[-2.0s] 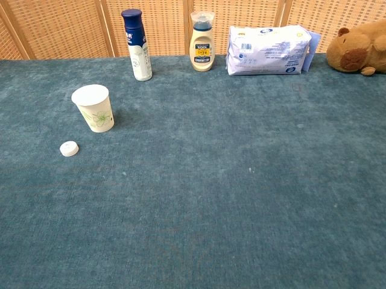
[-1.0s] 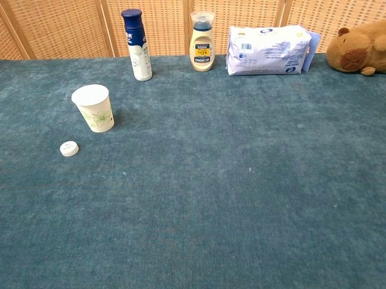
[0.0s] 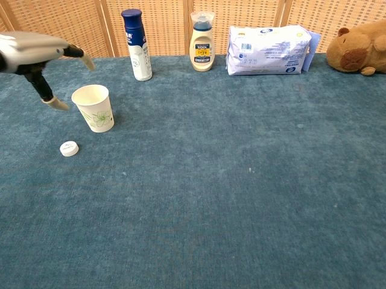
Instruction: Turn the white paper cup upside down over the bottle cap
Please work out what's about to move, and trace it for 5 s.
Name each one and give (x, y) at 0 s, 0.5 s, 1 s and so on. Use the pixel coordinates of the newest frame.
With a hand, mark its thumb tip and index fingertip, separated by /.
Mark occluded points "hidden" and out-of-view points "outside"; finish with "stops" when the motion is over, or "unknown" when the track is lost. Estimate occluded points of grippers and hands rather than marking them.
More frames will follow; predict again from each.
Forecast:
white paper cup with green floral print: (94, 108) (94, 108) (93, 108) (90, 108) (83, 103) (71, 93) (65, 90) (77, 100) (101, 114) (114, 115) (120, 108)
five-fingered robot hand: (68, 108)/(93, 69) (82, 119)/(108, 83) (86, 118)/(108, 94) (85, 115)/(102, 99) (77, 110)/(94, 94) (64, 102)/(85, 87) (54, 99)/(81, 90) (65, 105)/(93, 101) (75, 117)/(112, 100) (75, 112)/(126, 81) (71, 116)/(107, 72)

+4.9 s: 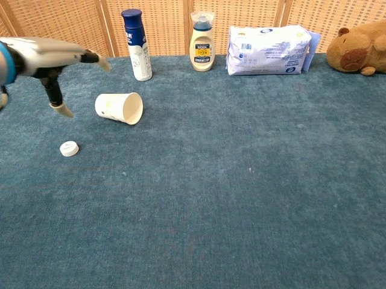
white paper cup with green floral print: (120, 108) (119, 109) (119, 109) (119, 109) (119, 109) (118, 110) (96, 87) (39, 98) (27, 104) (36, 109) (49, 116)
five-fingered robot hand: (72, 116)/(109, 70) (68, 115)/(96, 81) (80, 116)/(108, 84) (94, 118)/(123, 90) (101, 120)/(126, 94) (103, 120)/(122, 96) (80, 95)/(104, 73) (20, 103)/(49, 86) (10, 104)/(39, 94) (22, 108)/(51, 102) (36, 117)/(68, 111)

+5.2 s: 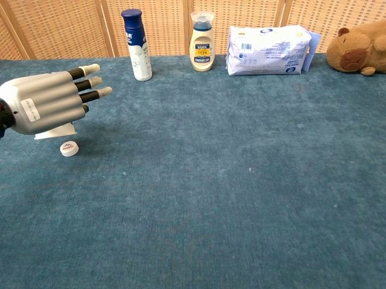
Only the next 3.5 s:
white paper cup with green floral print: (51, 117) (68, 130) (71, 135) stops
five-fingered robot hand: (39, 119)/(71, 114) (48, 123)/(85, 115) (42, 119)/(98, 101) (16, 105)/(70, 77) (2, 104)/(50, 55) outside outside outside

